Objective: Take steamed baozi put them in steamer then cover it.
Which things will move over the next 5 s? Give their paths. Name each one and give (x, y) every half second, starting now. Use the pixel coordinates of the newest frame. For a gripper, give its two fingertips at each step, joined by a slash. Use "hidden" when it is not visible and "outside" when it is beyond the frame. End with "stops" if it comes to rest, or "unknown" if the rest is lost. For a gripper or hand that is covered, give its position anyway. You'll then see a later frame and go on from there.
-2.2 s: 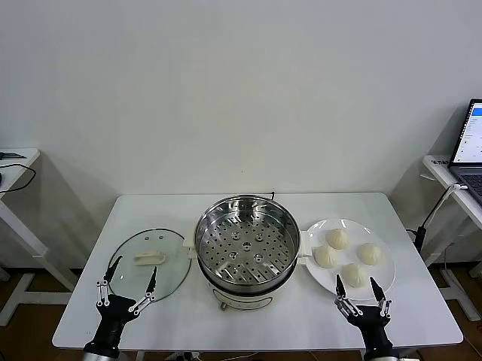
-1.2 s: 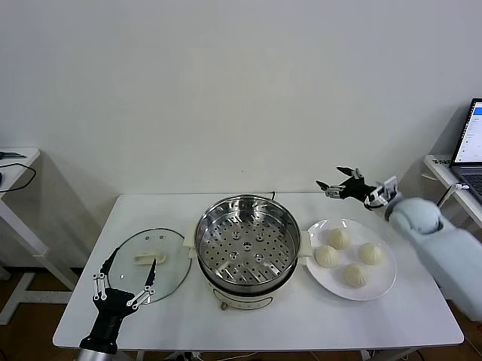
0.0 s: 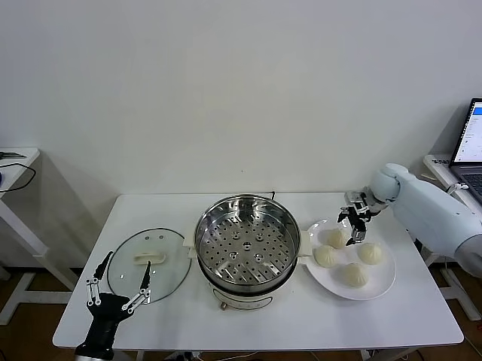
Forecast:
white baozi: (337, 238) (337, 238) (332, 229) (302, 193) (259, 196) (251, 212) (244, 226) stops
robot's left gripper: (109, 252)/(149, 262) (107, 252)/(148, 261) (106, 250)/(147, 259) (106, 250)/(147, 259) (103, 248)/(145, 257) (100, 248)/(143, 256) (98, 247)/(141, 256) (100, 245)/(143, 254) (101, 245)/(144, 253) (99, 246)/(142, 255) (97, 247)/(140, 255)
robot's right gripper: (341, 224)/(349, 247) (339, 231)/(346, 249) (333, 212)/(342, 229) (276, 175)/(296, 189) (244, 204)/(268, 208) (236, 222)/(259, 223) (232, 221)/(261, 224) (290, 178)/(313, 200) (336, 218)/(347, 244) (333, 239)/(340, 264) (327, 246)/(333, 270)

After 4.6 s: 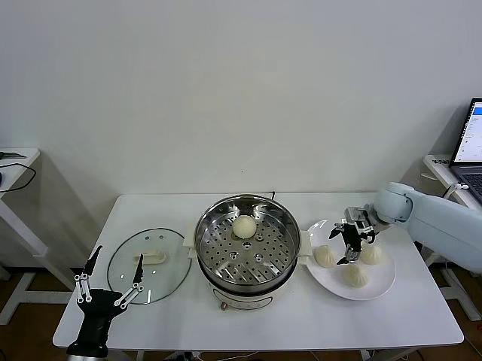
white baozi: (326, 256) (325, 256) (327, 239) (279, 206) (234, 224) (217, 247) (218, 253) stops
robot's right gripper: (332, 240)/(339, 266) (327, 247)/(332, 269) (327, 227)/(333, 246) (265, 191)/(277, 212) (224, 223)/(235, 242) (216, 239)/(227, 258) (216, 239)/(230, 264) (260, 203)/(277, 231) (339, 224)/(355, 251) (354, 252)/(370, 279) (355, 260)/(369, 287)

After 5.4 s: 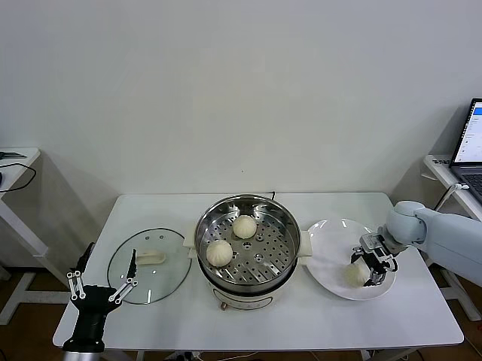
white baozi: (356, 274) (327, 238) (298, 202) (259, 236) (255, 260) (254, 263) (253, 266) stops
robot's right gripper: (356, 263)/(368, 286) (348, 242)/(359, 262) (284, 194)/(304, 209) (251, 238)/(276, 240) (245, 261)/(270, 257) (242, 272)/(269, 266) (244, 242)/(276, 242) (331, 192)/(349, 217) (369, 224)/(379, 250) (373, 236)/(380, 261) (372, 243)/(378, 263)

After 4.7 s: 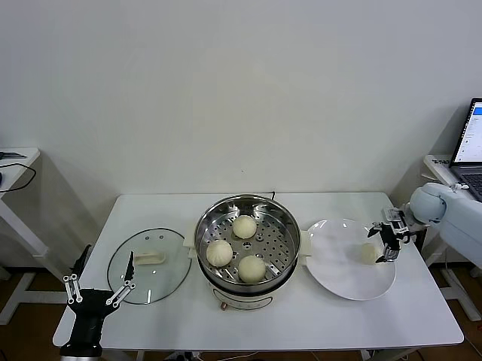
white baozi: (370, 253) (371, 253) (350, 220) (304, 219) (276, 235) (271, 244) stops
robot's left gripper: (87, 246)/(132, 252) (85, 244)/(130, 251) (85, 241)/(131, 248) (83, 239)/(130, 246) (80, 239)/(127, 245) (79, 239)/(126, 244) (79, 237)/(126, 243) (80, 224)/(124, 234) (102, 234)/(128, 250) (126, 252)/(138, 268) (132, 251)/(140, 268)
robot's right gripper: (372, 238)/(379, 263) (373, 243)/(378, 262) (353, 210)/(361, 229) (289, 201)/(302, 220) (274, 225)/(287, 244) (266, 231)/(280, 253) (261, 213)/(275, 241) (284, 138)/(266, 166) (360, 171)/(331, 178) (376, 218)/(346, 218) (378, 231)/(347, 229)

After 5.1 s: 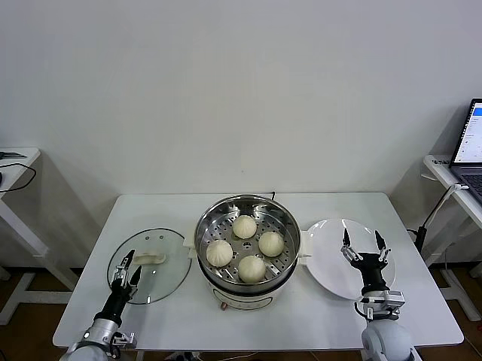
glass lid with white handle: (149, 265) (149, 265) (149, 265) (149, 265) (147, 265) (131, 250) (134, 219) (195, 210) (238, 222) (249, 232) (248, 234)
robot's left gripper: (133, 250)/(141, 267) (137, 243)/(144, 259) (139, 237)/(147, 254) (142, 236)/(148, 251) (145, 240)/(147, 246) (131, 234)/(132, 236) (105, 186)/(108, 189) (187, 179)/(188, 182) (236, 192)/(236, 195) (246, 200)/(247, 203) (246, 203)/(247, 206)
robot's right gripper: (378, 232)/(348, 230) (378, 236)/(348, 234) (379, 238)/(348, 236) (379, 237)/(348, 235) (380, 236)/(349, 233) (379, 234)/(348, 231) (381, 233)/(350, 230) (385, 236)/(353, 232) (388, 240)/(357, 235) stops

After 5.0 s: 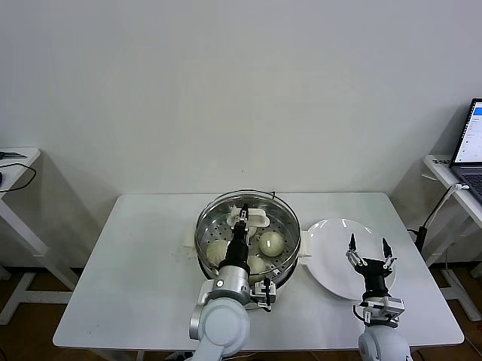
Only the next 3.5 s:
robot's left gripper: (246, 203)/(247, 206) (245, 206)/(245, 209) (247, 208)/(247, 211) (247, 210)/(247, 213) (248, 203)/(247, 219) (241, 203)/(241, 226) (193, 205)/(205, 229) (123, 207)/(156, 222)

